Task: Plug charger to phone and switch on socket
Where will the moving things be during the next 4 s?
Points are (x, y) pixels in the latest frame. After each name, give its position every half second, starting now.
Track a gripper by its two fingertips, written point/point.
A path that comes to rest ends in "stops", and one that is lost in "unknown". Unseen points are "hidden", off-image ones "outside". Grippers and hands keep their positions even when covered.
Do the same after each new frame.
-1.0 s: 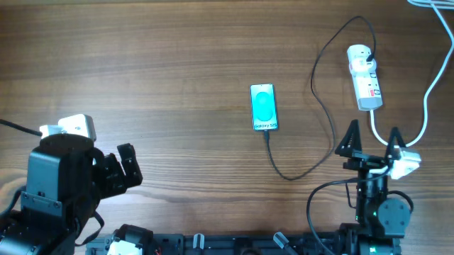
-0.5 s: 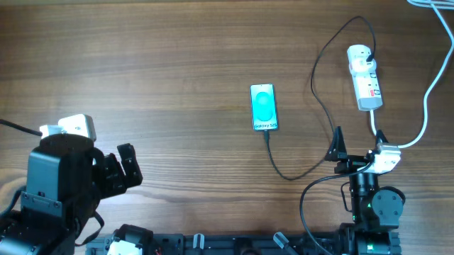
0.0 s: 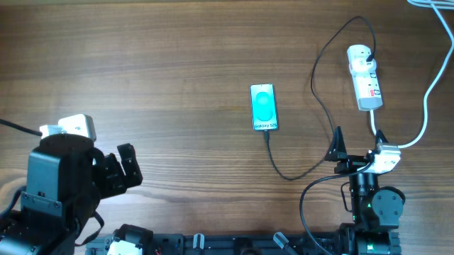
robot's left gripper: (83, 162)/(133, 150) (88, 159)/(126, 142) (109, 139)/(145, 132) (115, 137)/(151, 133) stops

